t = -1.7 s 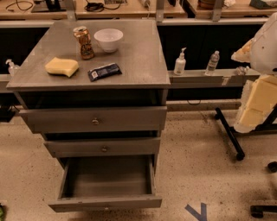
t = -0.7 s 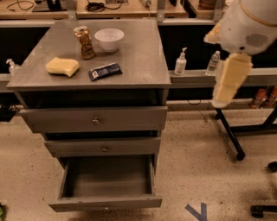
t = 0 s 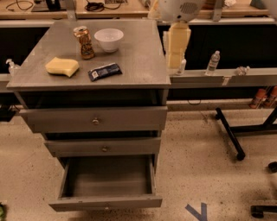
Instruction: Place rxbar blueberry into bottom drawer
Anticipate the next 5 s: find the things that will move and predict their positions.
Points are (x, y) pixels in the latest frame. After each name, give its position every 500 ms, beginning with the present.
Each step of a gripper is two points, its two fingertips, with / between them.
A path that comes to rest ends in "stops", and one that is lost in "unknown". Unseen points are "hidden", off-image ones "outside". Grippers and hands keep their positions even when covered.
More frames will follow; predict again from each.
dark blue rxbar blueberry bar: (105, 72) (105, 72) (105, 72) (105, 72) (105, 72) (105, 72) (105, 72) (105, 73) (104, 75) (103, 77) (103, 79)
robot gripper with yellow padded fingers: (173, 73)/(149, 17) (154, 74)/(134, 25) (135, 76)/(119, 33) (122, 78)/(109, 41) (121, 82)/(108, 48) (118, 85)/(108, 56) (115, 86)/(106, 61) (113, 87)/(105, 64) (111, 89)/(104, 66) (111, 92)/(104, 70) (109, 90)/(104, 73)

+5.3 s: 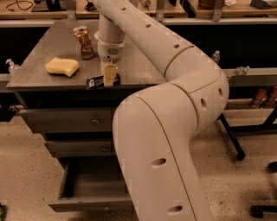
dark blue rxbar blueberry bar: (103, 81) (104, 80) (107, 78) (113, 72) (119, 66) (115, 84) (111, 119) (107, 133) (109, 144) (114, 155) (116, 163)
robot gripper with yellow padded fingers: (108, 86)/(105, 76) (109, 85)/(106, 75) (112, 83)/(109, 72) (118, 79)/(115, 65) (125, 74)/(121, 59) (120, 93)/(118, 77) (114, 129)/(113, 112) (110, 142)/(110, 125) (111, 152)/(112, 136) (115, 163)/(116, 148) (116, 170)/(118, 157)

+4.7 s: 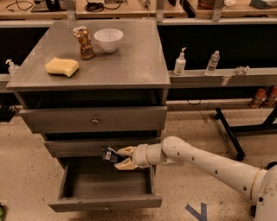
dark blue rxbar blueberry bar: (116, 158) (117, 165) (116, 171) (116, 175) (117, 177) (118, 179) (120, 180) (121, 179) (121, 179) (122, 186) (122, 188)
robot gripper with yellow padded fingers: (116, 166)/(118, 152) (116, 172)/(119, 159) (116, 177)/(119, 165) (117, 181)/(119, 169) (117, 184)/(120, 172) (118, 185)/(121, 174) (119, 187)/(122, 176) (120, 186)/(123, 175) (120, 186)/(123, 175) (118, 189)/(125, 173) (119, 193)/(130, 169)

